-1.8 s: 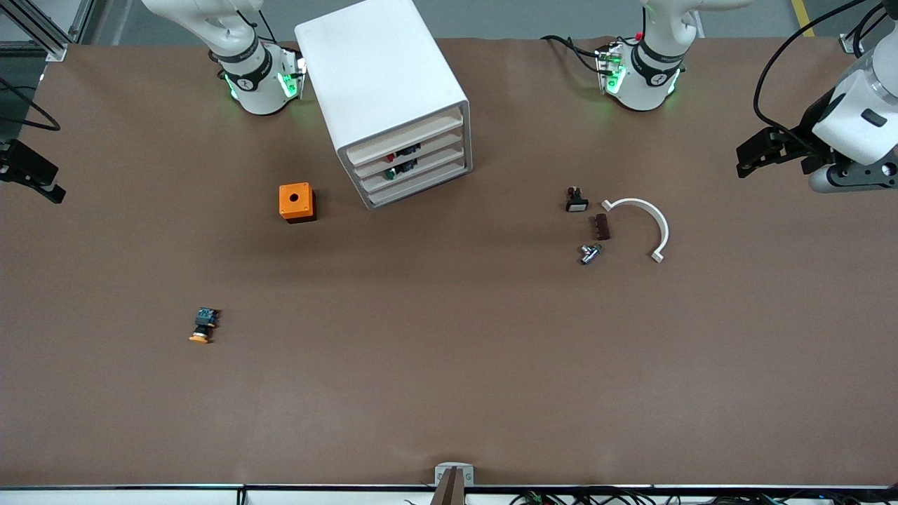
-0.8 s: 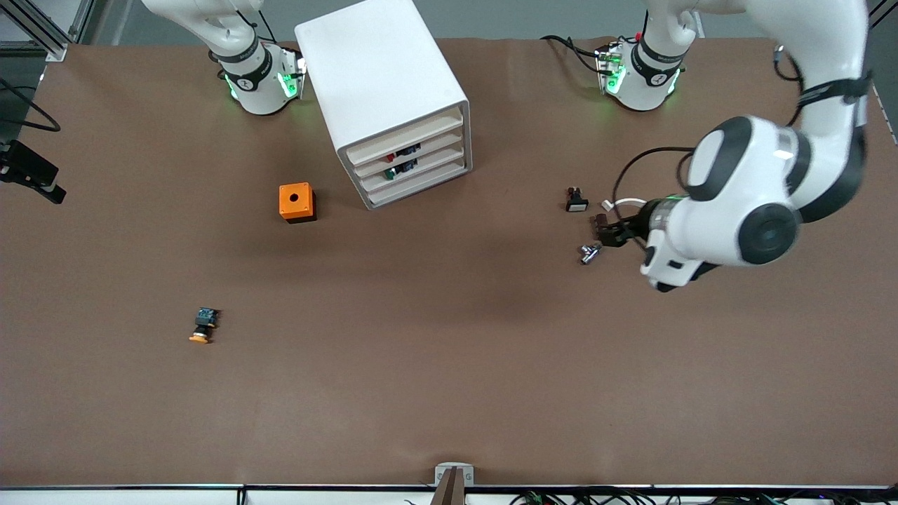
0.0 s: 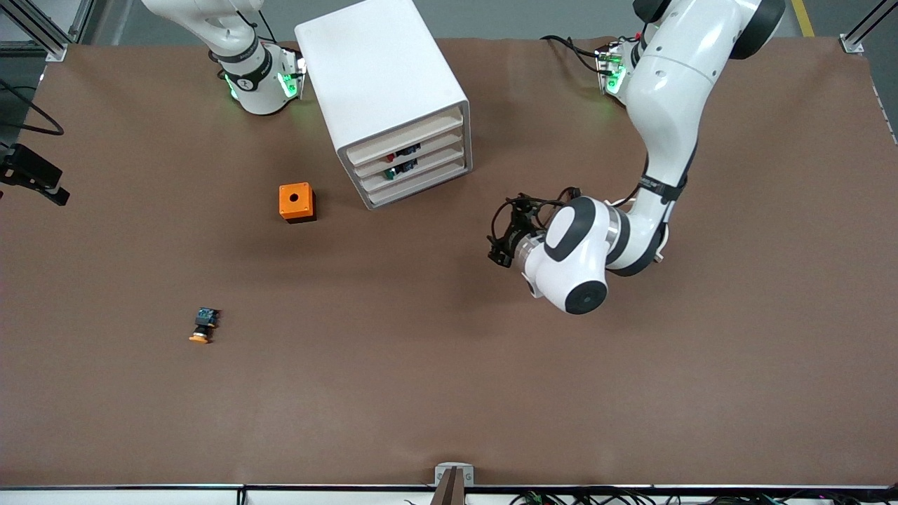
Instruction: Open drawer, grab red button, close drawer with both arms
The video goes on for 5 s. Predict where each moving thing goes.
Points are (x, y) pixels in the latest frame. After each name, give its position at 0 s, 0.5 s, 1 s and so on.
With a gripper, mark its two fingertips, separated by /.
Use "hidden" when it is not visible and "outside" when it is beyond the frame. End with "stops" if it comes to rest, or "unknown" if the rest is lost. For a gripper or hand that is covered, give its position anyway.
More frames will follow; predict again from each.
white drawer: (393, 125) (393, 125) (393, 125) (393, 125) (393, 125) (408, 154) (419, 177) stops
red push button: (403, 151) (403, 151) (403, 151) (403, 151) (403, 151) (420, 179) (429, 204) stops
robot's left gripper: (491, 235)/(509, 201) (468, 222)/(471, 188) (446, 189)/(441, 166) (440, 162)/(435, 144) (430, 143)/(428, 138) (443, 170)/(442, 166) (462, 201)/(463, 192) (487, 232)/(494, 203) (580, 243)/(589, 210) (590, 254)/(607, 216) (580, 269)/(612, 239)
robot's right gripper: (2, 200)/(64, 201) (6, 201)/(68, 202) (20, 197)/(78, 203) (84, 198)/(133, 213) (145, 196)/(184, 218) (211, 201)/(245, 228) (296, 208)/(326, 239) (363, 198)/(391, 231) (400, 191)/(425, 221) (414, 188)/(436, 215) (417, 192)/(436, 216)

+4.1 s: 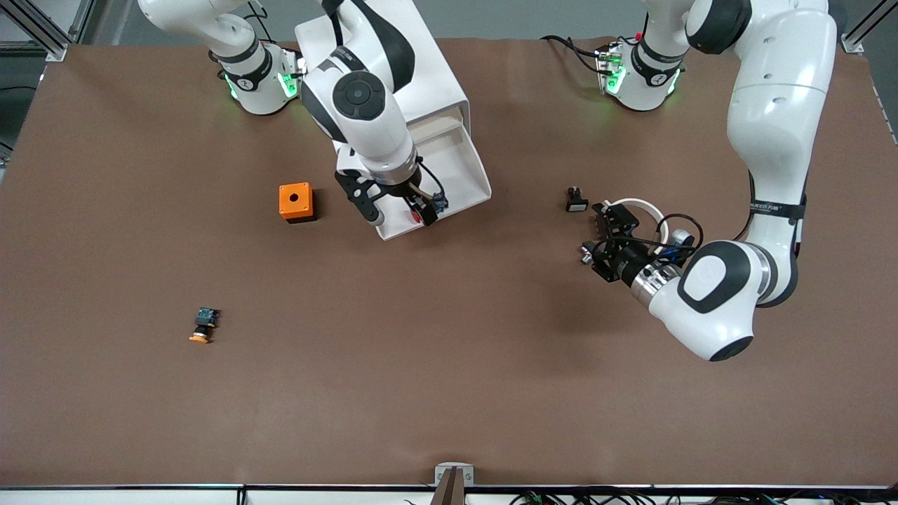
white drawer: (420, 180) (420, 180) (420, 180) (420, 180) (420, 180) (420, 180) (416, 171) (405, 149) (395, 129) stops
red push button: (429, 206) (429, 206) (429, 206) (418, 213) (354, 247) (291, 282) (248, 308) (239, 318) (233, 327) (238, 328) (240, 328)
robot's left gripper: (585, 240)/(594, 206) (589, 258)/(608, 220) (579, 271)/(611, 241) (541, 273)/(579, 252) (479, 264)/(518, 252) (442, 254)/(481, 245) (426, 232)/(463, 221) (415, 203)/(450, 189) (399, 176)/(433, 162) (400, 181)/(433, 166) (459, 249)/(495, 226)
robot's right gripper: (402, 191)/(427, 220) (414, 188)/(436, 215) (418, 194)/(435, 216) (422, 203)/(432, 216) (375, 236)/(387, 248) (283, 283)/(298, 291) (231, 309)/(247, 314) (222, 317)/(238, 319) (225, 325)/(239, 327) (228, 326)/(243, 329) (206, 330)/(240, 335)

